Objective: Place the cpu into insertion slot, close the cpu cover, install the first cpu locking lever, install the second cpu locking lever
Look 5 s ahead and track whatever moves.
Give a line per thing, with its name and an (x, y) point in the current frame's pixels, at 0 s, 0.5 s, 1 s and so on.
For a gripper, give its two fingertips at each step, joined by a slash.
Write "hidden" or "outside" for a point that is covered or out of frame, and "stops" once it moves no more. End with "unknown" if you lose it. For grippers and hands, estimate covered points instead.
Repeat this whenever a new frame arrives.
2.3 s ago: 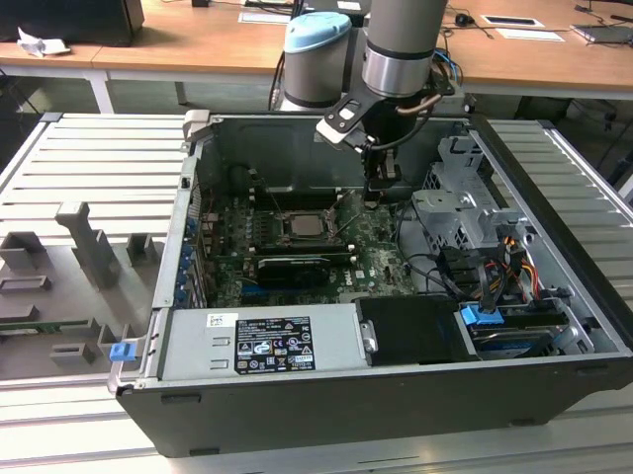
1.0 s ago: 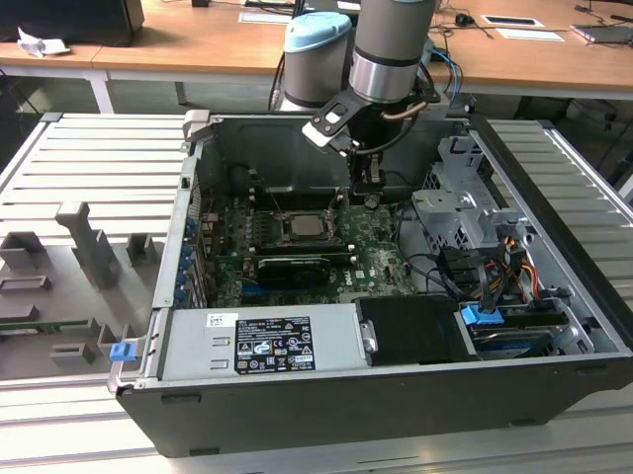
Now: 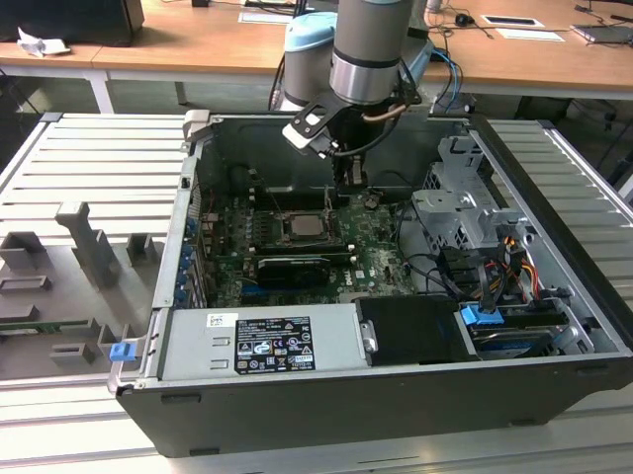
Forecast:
metal CPU socket cover: (329, 210) (317, 219) (308, 225) stops
gripper: (340, 208)/(340, 208) (333, 209)/(333, 209) (328, 213)/(328, 213) (319, 215)/(319, 215) (315, 217)/(315, 217) (311, 217)/(311, 217) (310, 217)/(310, 217) (310, 217)/(310, 217) (310, 213)/(310, 212) (311, 205)/(311, 205) (311, 201)/(311, 201)

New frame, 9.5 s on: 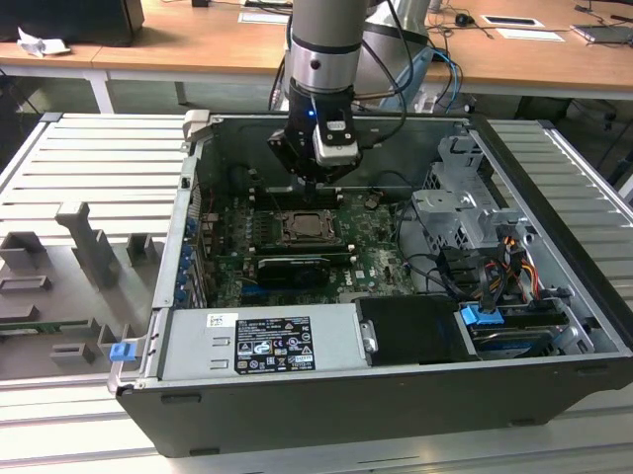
gripper: (310, 202)/(310, 202) (310, 202)/(310, 202) (310, 203)/(310, 203) (310, 203)/(310, 203) (307, 203)/(306, 203) (294, 204)/(294, 204) (281, 204)/(280, 204) (277, 202)/(276, 202) (268, 202)/(267, 202) (259, 201)/(259, 201) (257, 200)/(257, 200)

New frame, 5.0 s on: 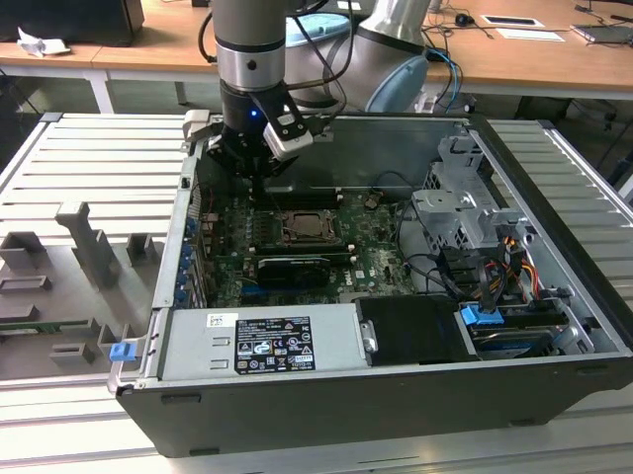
metal CPU locking lever: (272, 197) (272, 197) (272, 197) (272, 197) (273, 197) (281, 198) (289, 200) (296, 201) (303, 202) stops
gripper: (257, 200)/(257, 200) (256, 197)/(256, 197) (256, 194)/(256, 194) (257, 193)/(256, 193) (258, 192)/(258, 192) (263, 192)/(262, 192) (267, 192)/(266, 192) (277, 193)/(276, 193) (281, 193)/(281, 193) (290, 193)/(290, 193) (294, 193)/(294, 193)

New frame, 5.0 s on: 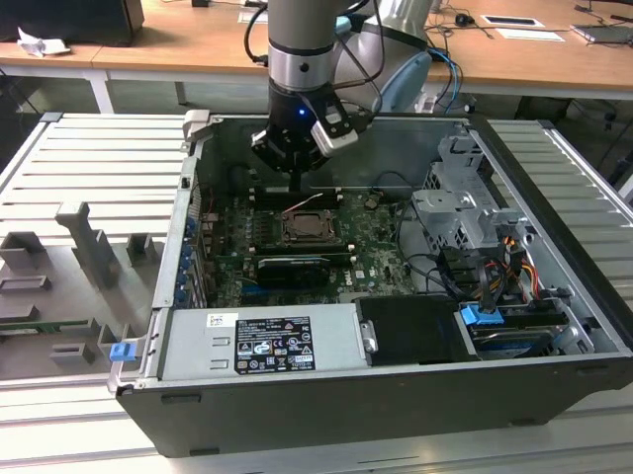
gripper: (294, 193)/(294, 193) (296, 195)/(296, 196) (298, 199)/(298, 199) (301, 199)/(301, 199) (303, 199)/(303, 199) (305, 200)/(305, 200) (308, 201)/(308, 201) (310, 203)/(309, 203) (311, 203)/(311, 203) stops

